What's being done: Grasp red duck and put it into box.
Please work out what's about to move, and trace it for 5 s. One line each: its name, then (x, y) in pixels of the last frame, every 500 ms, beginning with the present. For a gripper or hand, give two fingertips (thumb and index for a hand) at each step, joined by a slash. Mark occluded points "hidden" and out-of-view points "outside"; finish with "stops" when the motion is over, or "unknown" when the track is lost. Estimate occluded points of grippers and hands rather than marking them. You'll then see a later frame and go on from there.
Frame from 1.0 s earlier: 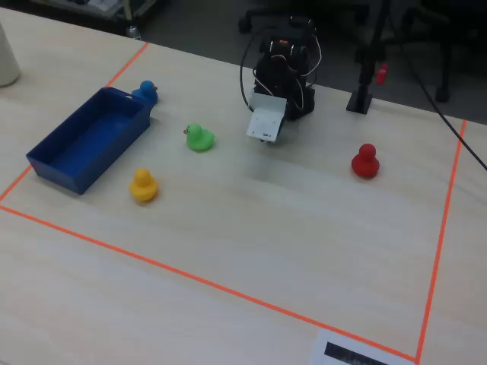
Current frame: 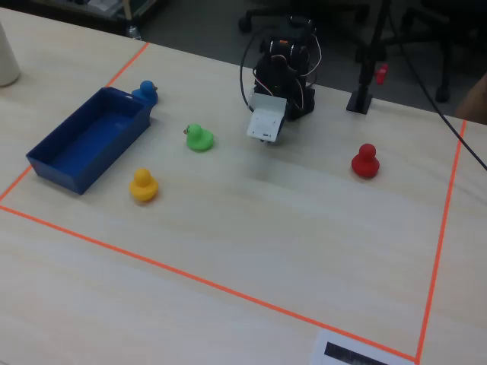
red rubber duck: (365, 162) (365, 162) (365, 162) (365, 162) (365, 162) (365, 162) (365, 162) (365, 162) (365, 162) (359, 167) (259, 152)
gripper: (266, 143)/(266, 143) (266, 143)/(266, 143) (266, 143)/(266, 143) (266, 143)/(267, 143) (299, 162)/(312, 161) (353, 155)/(369, 147) (353, 154)/(371, 147) (364, 160)/(382, 152) (362, 163)/(375, 158) (357, 166)/(362, 165) (261, 162)/(267, 162)

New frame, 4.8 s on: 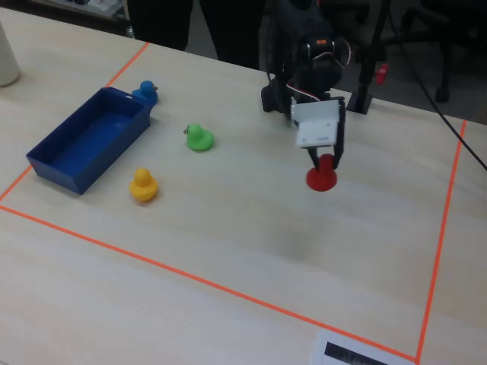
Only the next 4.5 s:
red rubber duck: (322, 174) (165, 119) (74, 94) (82, 119) (90, 137) (91, 143) (92, 149) stops
hand on the right: outside outside outside (477, 174)/(485, 178) (477, 190)/(485, 193) outside outside outside outside outside
gripper: (321, 173)/(328, 172) (135, 116)/(138, 118) (71, 90)/(70, 93) (79, 116)/(79, 119) (89, 135)/(90, 140) (86, 135)/(85, 141) (179, 110)/(179, 110) (254, 130)/(254, 130) (263, 143)/(263, 143) (267, 145)/(267, 145)

